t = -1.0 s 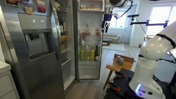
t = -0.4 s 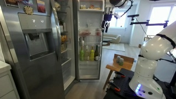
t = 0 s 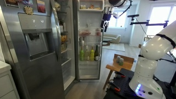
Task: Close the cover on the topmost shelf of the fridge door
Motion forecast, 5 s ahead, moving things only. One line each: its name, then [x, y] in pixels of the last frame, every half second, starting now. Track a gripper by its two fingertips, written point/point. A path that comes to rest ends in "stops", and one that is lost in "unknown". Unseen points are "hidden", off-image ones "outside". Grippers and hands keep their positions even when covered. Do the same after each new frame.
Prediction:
gripper: [105, 32]/[102, 32] [95, 27]/[92, 28] [88, 21]/[84, 22] [86, 12]/[81, 13] [88, 5]/[82, 7] outside/[84, 1] outside outside outside outside outside

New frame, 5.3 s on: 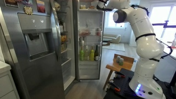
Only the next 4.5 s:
gripper: outside outside outside [88, 0]/[88, 0] [88, 4]/[88, 4] [89, 8]/[89, 8] [87, 11]/[87, 11] [85, 13]/[85, 13] stops

